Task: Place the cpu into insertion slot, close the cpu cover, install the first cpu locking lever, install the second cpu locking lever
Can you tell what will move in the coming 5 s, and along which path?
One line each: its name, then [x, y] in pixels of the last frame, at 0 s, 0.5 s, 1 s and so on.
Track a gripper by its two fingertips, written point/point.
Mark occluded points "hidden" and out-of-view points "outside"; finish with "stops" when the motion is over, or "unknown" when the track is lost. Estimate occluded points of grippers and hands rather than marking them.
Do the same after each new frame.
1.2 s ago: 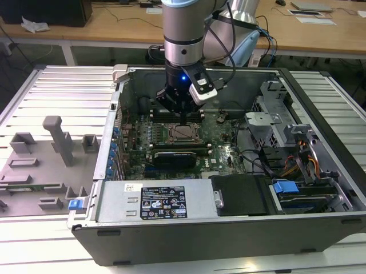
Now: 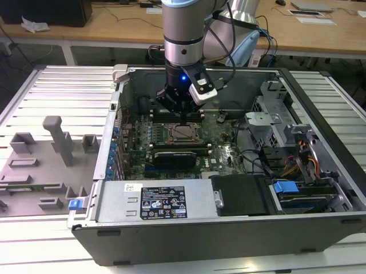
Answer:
gripper: [183, 122]/[183, 122] [184, 123]/[183, 123] [184, 127]/[184, 127] [184, 127]/[184, 127] [184, 129]/[184, 129] [185, 132]/[184, 132] [185, 133]/[184, 133] [178, 134]/[178, 134] [177, 134]/[177, 134] [178, 135]/[178, 135] [176, 137]/[175, 137]

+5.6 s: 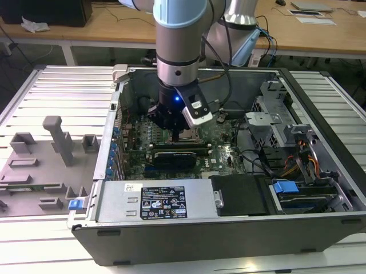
gripper: [176, 139]/[176, 139] [176, 137]/[176, 137] [175, 137]/[175, 137] [174, 139]/[174, 139] [174, 139]/[174, 139] [173, 139]/[173, 139] [169, 140]/[169, 140] stops

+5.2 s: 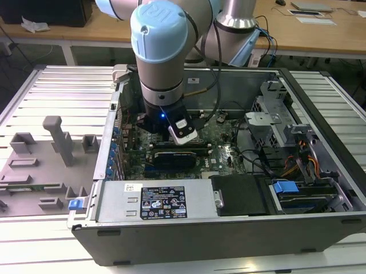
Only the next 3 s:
gripper: [166, 138]/[166, 138] [167, 136]/[167, 136] [174, 136]/[173, 136] [178, 136]/[178, 136] [180, 135]/[180, 135] [183, 132]/[182, 132] [185, 129]/[185, 129]

